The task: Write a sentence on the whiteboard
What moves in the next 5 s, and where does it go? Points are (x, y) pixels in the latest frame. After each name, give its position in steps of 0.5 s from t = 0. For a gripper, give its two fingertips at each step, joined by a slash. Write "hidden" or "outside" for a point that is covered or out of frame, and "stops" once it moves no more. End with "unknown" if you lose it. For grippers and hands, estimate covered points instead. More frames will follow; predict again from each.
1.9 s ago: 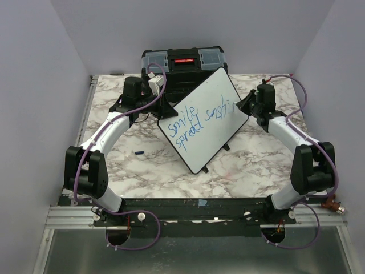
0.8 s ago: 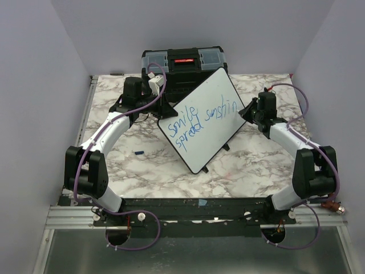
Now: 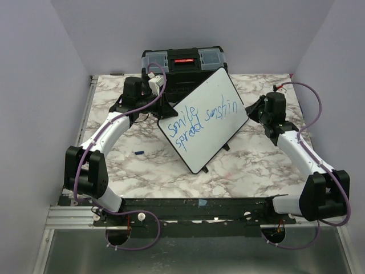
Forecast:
white marker: (254, 111) (256, 114) (252, 115) (251, 115) (252, 113) (252, 113) (251, 115) (250, 117) (252, 119) (255, 118) (257, 110)
robot's right gripper: (248, 109)/(249, 109) (250, 114)/(251, 115) (246, 114)/(247, 115) (244, 115)/(245, 115) (245, 113)/(246, 114) (245, 111)/(246, 112) (244, 111)/(244, 112) (243, 117)/(243, 117) (245, 118)/(246, 119) (248, 118)/(249, 119) (255, 102)/(256, 103)

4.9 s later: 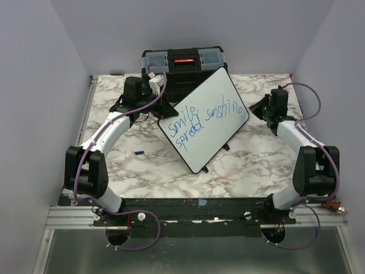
whiteboard: (205, 120) (205, 120) (205, 120) (205, 121) (204, 122) (202, 124) (201, 124) (200, 124) (198, 126) (197, 127) (196, 128)
white marker: (257, 109) (257, 114) (256, 119) (255, 124) (254, 125) (254, 127) stops
robot's left gripper: (177, 112)/(178, 113) (177, 112)/(178, 113) (177, 112)/(178, 113) (177, 113)/(178, 113) (178, 112)/(179, 113) (177, 116)/(178, 116) (175, 120)/(176, 120) (173, 120)/(174, 120) (167, 121)/(171, 122) (166, 120)/(173, 122) (164, 120)/(175, 122)
robot's right gripper: (251, 108)/(252, 108) (263, 93)/(264, 93) (251, 120)/(252, 120) (249, 122)/(250, 123) (249, 124)/(250, 125) (249, 126)/(250, 126) stops

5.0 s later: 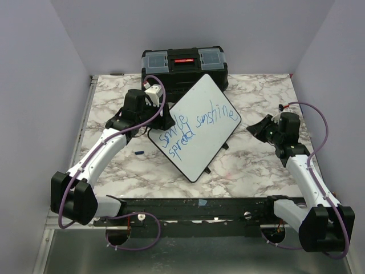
white marker: (254, 129) (254, 129) (253, 127) (248, 121) (244, 116) (236, 116) (234, 116) (234, 119) (233, 120) stops
robot's left gripper: (164, 120)/(175, 122) (164, 116)/(176, 119) (163, 106)/(178, 109) (147, 110)/(164, 110) (127, 131)/(144, 125) (123, 152)/(135, 139) (128, 159)/(135, 145) (131, 160)/(135, 147) (133, 156)/(137, 146) (135, 158)/(138, 149) (138, 162)/(142, 152)
robot's right gripper: (249, 128)/(250, 129) (249, 128)/(250, 129) (248, 128)/(249, 128) (247, 124)/(248, 125) (238, 114)/(239, 115) (229, 115)/(229, 116) (228, 115)/(229, 115) (228, 117)/(229, 118) (227, 120)/(228, 120) stops

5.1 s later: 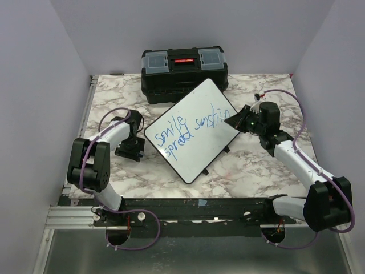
white marker: (232, 122) (231, 122) (230, 122) (229, 123) (228, 124) (231, 124) (222, 126) (198, 131) (177, 128) (161, 119) (157, 116)
robot's left gripper: (138, 161)/(141, 152) (138, 157)/(140, 152) (142, 161)/(146, 148) (126, 149)/(129, 143) (125, 152)/(125, 152) (136, 150)/(136, 150) (144, 157)/(144, 157) (129, 150)/(135, 146) (135, 138)/(147, 133) (152, 120)/(157, 119) (154, 113)/(155, 113)
robot's right gripper: (226, 120)/(227, 121) (226, 120)/(227, 121) (225, 122)/(226, 122) (221, 124)/(222, 124) (223, 123)/(224, 123) (225, 123)/(226, 123) (226, 124)/(227, 124) (196, 128)/(196, 128) (172, 123)/(172, 123) (160, 119)/(161, 118) (155, 122)/(155, 122)

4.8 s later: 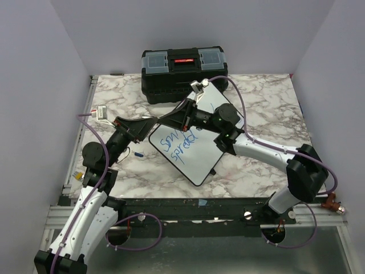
white marker: (158, 119) (156, 112) (156, 113) (157, 114) (158, 107) (158, 106) (157, 105) (157, 104) (133, 108) (108, 120) (95, 127)
robot's left gripper: (154, 116)/(156, 116) (154, 108)/(154, 108) (160, 106)/(160, 107) (161, 111)/(162, 111) (160, 113)/(165, 116) (159, 109)/(161, 112) (160, 103)/(162, 105) (163, 104)/(163, 104) (135, 104)/(136, 104) (107, 118)/(109, 117) (89, 129)/(91, 128)
robot's right gripper: (157, 121)/(157, 120) (153, 121)/(153, 120) (157, 131)/(159, 121) (161, 132)/(161, 131) (157, 123)/(157, 122) (156, 121)/(156, 120) (155, 122)/(155, 121) (155, 126)/(155, 121) (153, 124)/(159, 114) (139, 142)/(146, 131) (128, 162)/(134, 153)

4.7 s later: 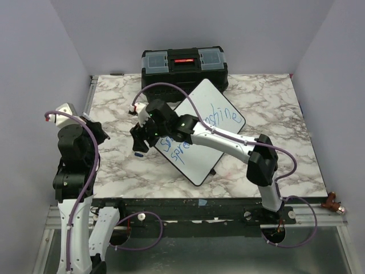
white marker: (96, 126) (94, 129) (92, 131) (90, 133) (92, 133) (96, 130) (118, 120) (150, 122) (173, 124) (180, 123) (183, 121)
blue marker cap: (139, 155) hidden hidden hidden hidden hidden (158, 101) (180, 87) (182, 90) stops
robot's left gripper: (96, 124)/(97, 123) (88, 130)/(90, 129) (89, 131)/(90, 130) (89, 131)/(91, 130) (93, 130)/(94, 130) (92, 127)/(93, 126) (120, 117)/(121, 117) (153, 119)/(154, 119) (177, 122)/(177, 123) (188, 123)/(188, 124) (189, 121)/(189, 122)
robot's right gripper: (133, 150)/(140, 141) (132, 165)/(137, 157) (133, 159)/(138, 152) (135, 157)/(137, 153) (136, 154)/(136, 154) (123, 127)/(123, 127) (157, 99)/(157, 99) (179, 85)/(179, 84) (182, 86)/(182, 86) (181, 87)/(181, 87) (180, 89)/(180, 89)

